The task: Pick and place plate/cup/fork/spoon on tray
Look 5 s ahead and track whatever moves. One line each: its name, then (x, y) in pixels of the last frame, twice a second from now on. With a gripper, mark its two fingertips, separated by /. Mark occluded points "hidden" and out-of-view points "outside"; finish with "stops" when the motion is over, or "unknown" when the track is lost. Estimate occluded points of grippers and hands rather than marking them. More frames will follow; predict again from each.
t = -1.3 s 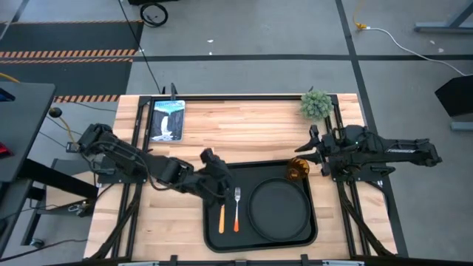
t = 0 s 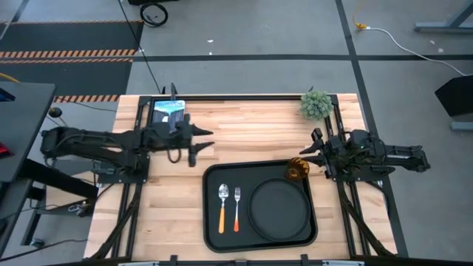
robot's left gripper: (215, 134)/(216, 143) (195, 131)/(197, 140) (182, 132)/(184, 140) (181, 144)/(180, 152) stops
robot's right gripper: (302, 158)/(300, 153) (300, 149)/(300, 144) (300, 141)/(300, 137) stops

